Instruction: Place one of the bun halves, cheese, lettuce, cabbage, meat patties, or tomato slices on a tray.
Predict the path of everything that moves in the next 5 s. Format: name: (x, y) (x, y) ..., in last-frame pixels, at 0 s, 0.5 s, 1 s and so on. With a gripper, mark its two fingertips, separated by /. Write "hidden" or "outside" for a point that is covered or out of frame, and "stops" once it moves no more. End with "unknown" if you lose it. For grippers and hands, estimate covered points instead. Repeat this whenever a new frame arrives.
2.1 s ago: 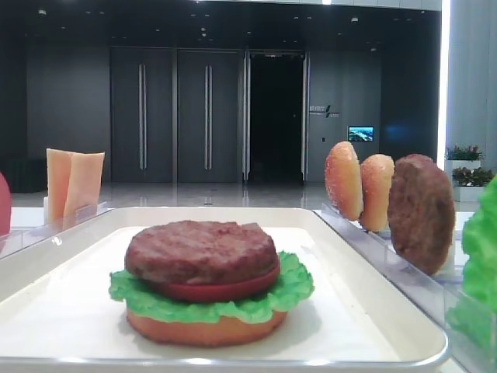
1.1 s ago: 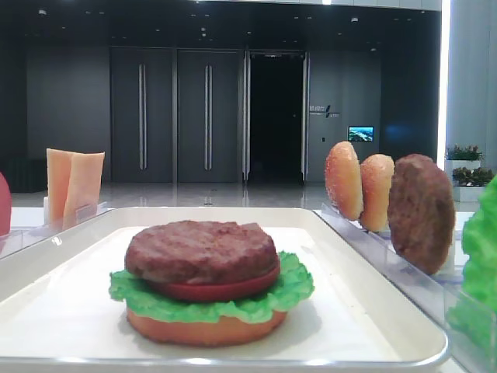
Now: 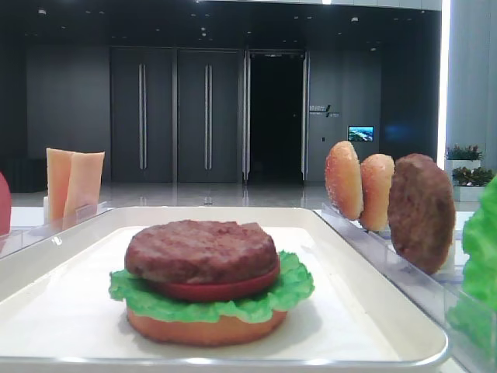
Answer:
robot's left gripper: outside outside outside outside outside/(11, 117) (17, 118)/(75, 115) (62, 115)/(115, 113) (67, 127)/(120, 126) (78, 140)/(129, 139) (78, 167)/(129, 166) (72, 179)/(118, 181)

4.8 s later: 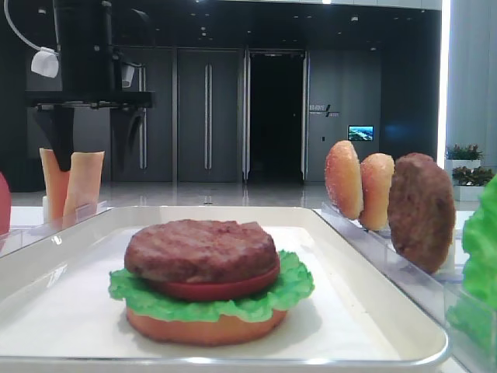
orange cheese slice: (83, 189) (82, 189) (79, 188) (78, 180) (86, 143) (99, 114) (121, 120) (133, 101) (200, 95) (203, 137) (227, 163)
robot's left gripper: (72, 178)/(123, 179) (76, 180)/(106, 181) (76, 181)/(79, 181) (73, 176)/(76, 177) (80, 134)/(83, 134) (86, 95)/(89, 95) (118, 107)/(122, 107) (122, 82)/(126, 81) (194, 78)/(198, 75) (196, 122)/(200, 119) (239, 143)/(243, 139)

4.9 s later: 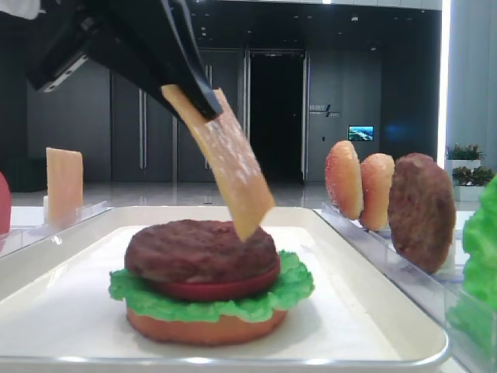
orange cheese slice: (222, 159) (241, 176) (237, 179) (224, 157) (212, 159) (209, 169) (213, 174) (219, 179) (208, 184) (191, 203) (183, 226)
robot's left gripper: (227, 137)/(232, 133) (240, 152)/(245, 148) (236, 153)/(241, 150) (220, 131)/(225, 127) (208, 138)/(213, 135) (208, 143)/(212, 140) (213, 145)/(217, 142) (219, 158)/(223, 155) (196, 175)/(246, 141) (142, 200)/(215, 162) (115, 211)/(195, 173)

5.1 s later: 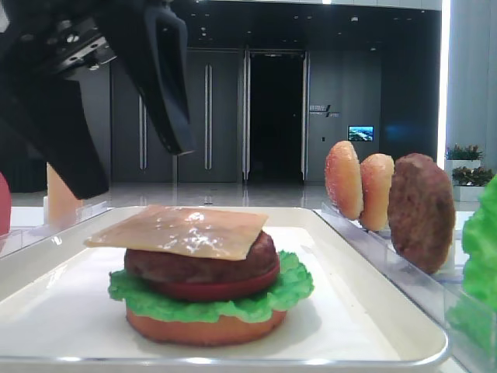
robot's left gripper: (109, 213)/(190, 176) (88, 154)/(162, 128) (33, 104)/(104, 91) (28, 81)/(97, 71) outside/(45, 83) outside outside outside outside outside outside

